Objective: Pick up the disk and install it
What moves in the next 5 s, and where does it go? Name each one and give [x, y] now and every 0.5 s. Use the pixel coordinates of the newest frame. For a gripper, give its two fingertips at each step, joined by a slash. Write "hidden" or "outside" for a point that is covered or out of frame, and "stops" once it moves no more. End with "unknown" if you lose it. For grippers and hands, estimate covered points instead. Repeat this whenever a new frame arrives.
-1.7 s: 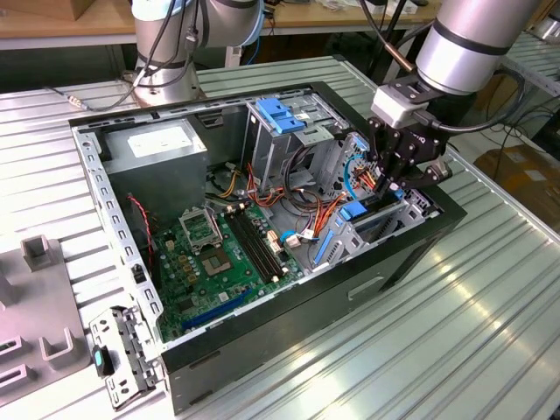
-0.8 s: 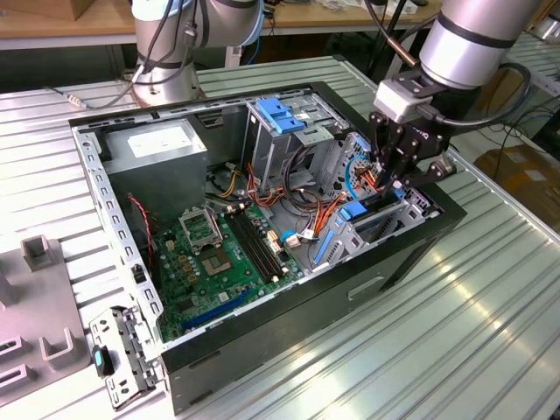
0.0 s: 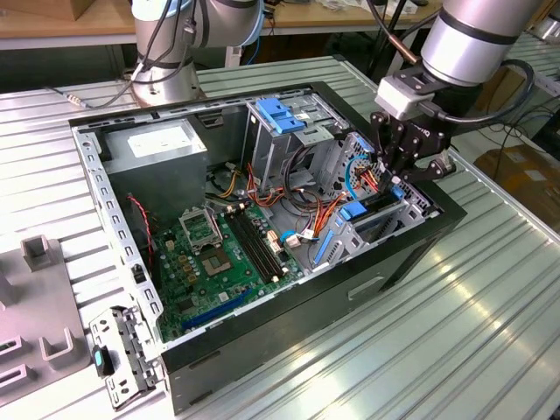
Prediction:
gripper: [385, 185]/[388, 187] [386, 186]/[387, 186] [386, 186]/[386, 186] [386, 186]/[386, 186] [383, 187]/[383, 187] [379, 189]/[379, 189] [381, 182]/[381, 183] [388, 170]/[388, 171] [389, 164]/[389, 164] [379, 155]/[380, 155] [374, 148]/[374, 148]

